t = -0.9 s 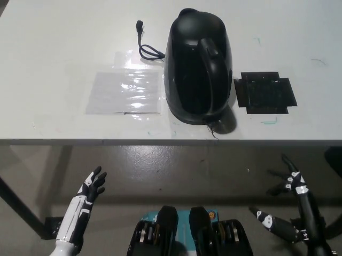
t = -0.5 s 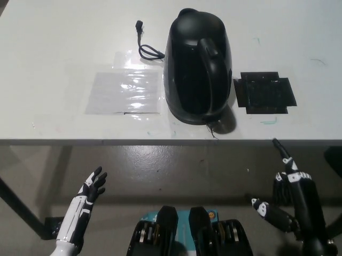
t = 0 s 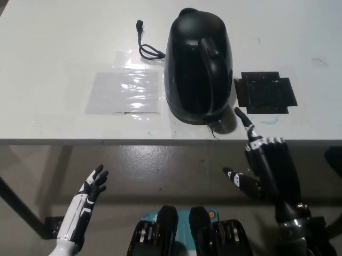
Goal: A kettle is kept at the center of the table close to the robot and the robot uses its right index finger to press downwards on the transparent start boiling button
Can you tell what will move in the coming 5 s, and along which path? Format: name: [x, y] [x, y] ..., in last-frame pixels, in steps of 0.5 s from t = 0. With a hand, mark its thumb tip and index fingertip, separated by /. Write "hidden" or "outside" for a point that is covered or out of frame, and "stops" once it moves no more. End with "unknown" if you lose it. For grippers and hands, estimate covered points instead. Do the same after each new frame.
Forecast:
left robot hand: [105, 179]/[102, 165] [105, 177]/[102, 164] [105, 176]/[102, 163] [106, 175]/[102, 162] [105, 173]/[102, 161] [106, 172]/[102, 159] [106, 170]/[102, 157] stops
right robot hand: [224, 169]/[236, 109] [223, 175]/[225, 117] [226, 176]/[223, 119] [224, 172]/[218, 116] [219, 171]/[209, 118] [220, 178]/[209, 124] [219, 174]/[208, 124] [218, 173]/[207, 125] [217, 171]/[207, 125] [221, 174]/[215, 122] [230, 192]/[232, 133]

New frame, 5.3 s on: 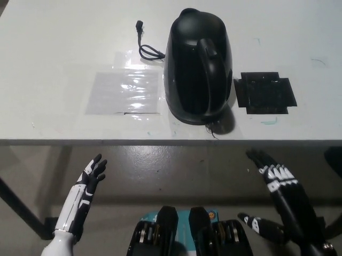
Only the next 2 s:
left robot hand: [104, 167]/[100, 155] [105, 168]/[101, 156] [106, 172]/[101, 160] [105, 188]/[101, 175] [105, 199]/[102, 187]
right robot hand: [239, 215]/[247, 153] [248, 229]/[271, 170] [255, 237]/[288, 183] [256, 242]/[290, 190] [256, 252]/[290, 203]

